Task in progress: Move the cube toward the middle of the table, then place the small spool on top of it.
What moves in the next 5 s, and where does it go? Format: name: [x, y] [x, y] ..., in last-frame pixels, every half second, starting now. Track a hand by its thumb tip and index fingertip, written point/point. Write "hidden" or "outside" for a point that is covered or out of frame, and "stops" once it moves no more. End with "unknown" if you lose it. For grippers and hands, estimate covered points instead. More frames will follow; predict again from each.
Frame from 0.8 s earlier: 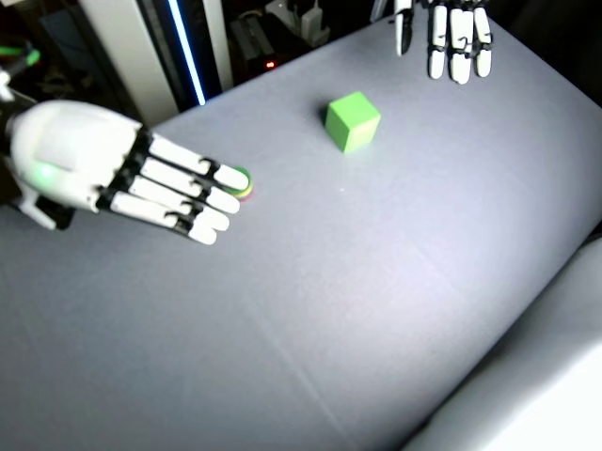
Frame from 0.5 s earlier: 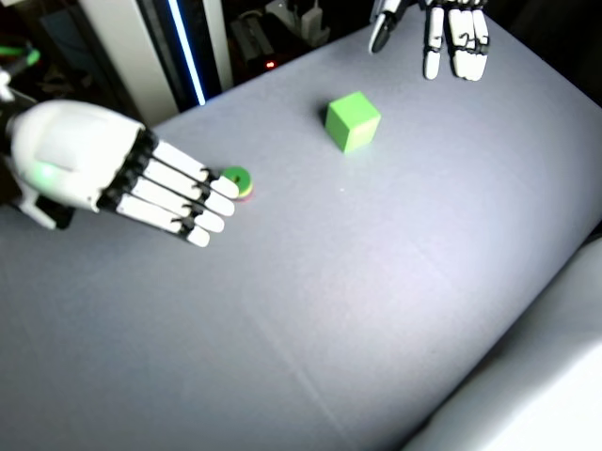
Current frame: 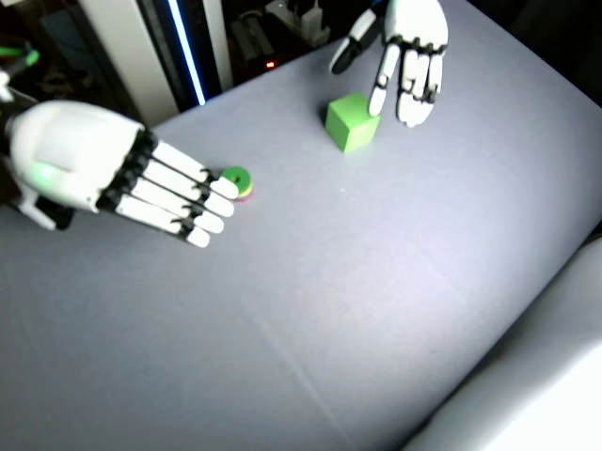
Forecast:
green cube: [353, 121] [353, 121] [365, 130] [376, 140] [378, 161] [380, 182] [382, 195] stops
left robot hand: [162, 160]/[235, 193] [164, 160]/[237, 192] [164, 160]/[237, 192] [164, 160]/[237, 192] [167, 160]/[239, 192] [170, 160]/[240, 192] [180, 155]/[249, 178] [198, 151]/[261, 159] [213, 161]/[261, 164] [224, 171]/[260, 173] [227, 173]/[256, 178]
right robot hand: [335, 71]/[373, 113] [333, 91]/[357, 138] [355, 99]/[375, 146] [372, 111]/[390, 158] [368, 135]/[390, 185] [365, 159]/[390, 213] [363, 156]/[397, 207] [378, 110]/[426, 140] [396, 76]/[450, 87] [389, 70]/[443, 80] [386, 70]/[439, 81]

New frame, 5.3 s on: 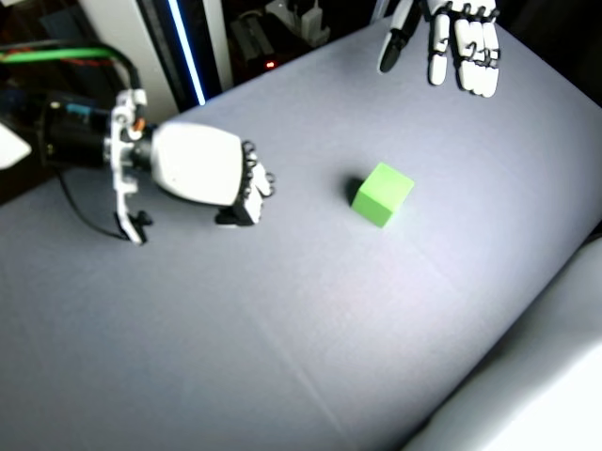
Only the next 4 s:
left robot hand: [229, 174]/[254, 180] [305, 161]/[330, 165] [359, 160]/[384, 162] [390, 168]/[417, 170] [389, 174]/[415, 177] [387, 170]/[423, 168] [389, 151]/[445, 139] [356, 122]/[437, 101] [282, 101]/[385, 69]
right robot hand: [384, 70]/[436, 82] [387, 71]/[435, 83] [389, 73]/[434, 84] [386, 73]/[434, 84] [385, 74]/[433, 85] [385, 75]/[433, 87] [383, 74]/[433, 86] [383, 60]/[436, 65] [384, 37]/[442, 29]

